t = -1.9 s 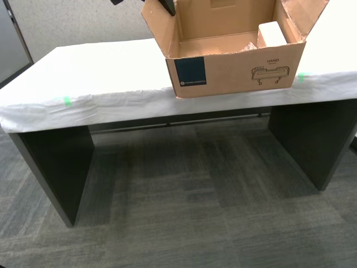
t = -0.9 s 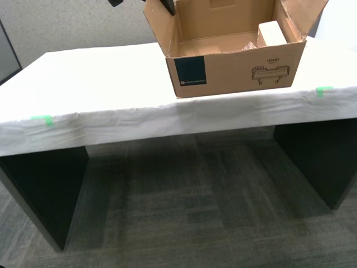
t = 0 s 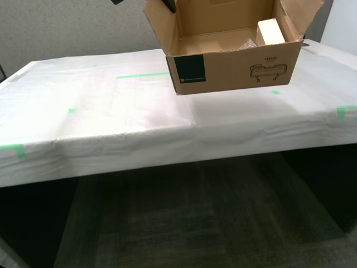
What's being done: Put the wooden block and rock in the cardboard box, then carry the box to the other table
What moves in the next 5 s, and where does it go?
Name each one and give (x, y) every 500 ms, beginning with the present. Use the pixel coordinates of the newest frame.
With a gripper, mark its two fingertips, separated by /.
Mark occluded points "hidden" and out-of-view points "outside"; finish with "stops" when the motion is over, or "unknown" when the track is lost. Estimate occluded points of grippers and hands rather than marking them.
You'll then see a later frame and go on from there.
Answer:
open cardboard box: (230, 41) (229, 40) (223, 49) (216, 59) (203, 66) (190, 74) (186, 84) (197, 85) (202, 85) (199, 96) (197, 104)
wooden block: (270, 40) (269, 39) (260, 50) (251, 62) (238, 69) (227, 75) (228, 82) (237, 88) (240, 91) (230, 100) (224, 106)
small speckled rock: (248, 48) (247, 47) (239, 59) (232, 70) (220, 80) (209, 87) hidden (223, 101) (222, 101) hidden hidden
left gripper: (172, 14)/(175, 13) (170, 14)/(173, 13) (164, 25)/(166, 23) (157, 35)/(160, 34) (145, 44)/(148, 42) (134, 52)/(137, 51) (133, 64)/(136, 63) (142, 59)/(145, 58) (144, 54)/(153, 54) (142, 54)/(162, 50) (141, 54)/(168, 48)
right gripper: outside outside outside (259, 24)/(262, 26) (245, 30)/(248, 31) (231, 37)/(234, 38) (230, 42)/(233, 44) (245, 50)/(248, 51) (250, 53)/(258, 53) (242, 51)/(261, 53) (234, 48)/(261, 55)

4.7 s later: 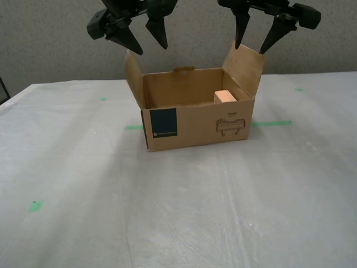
left gripper: (142, 55)/(166, 49) (140, 53)/(169, 47) (137, 47)/(169, 41) (118, 22)/(153, 14) (83, 12)/(120, 3) (68, 32)/(105, 18) (67, 33)/(104, 20) stops
right gripper: (237, 49)/(261, 54) (232, 48)/(262, 55) (230, 41)/(266, 50) (240, 15)/(280, 24) outside (282, 37)/(327, 48) (285, 55)/(331, 64) (287, 62)/(332, 70) stops

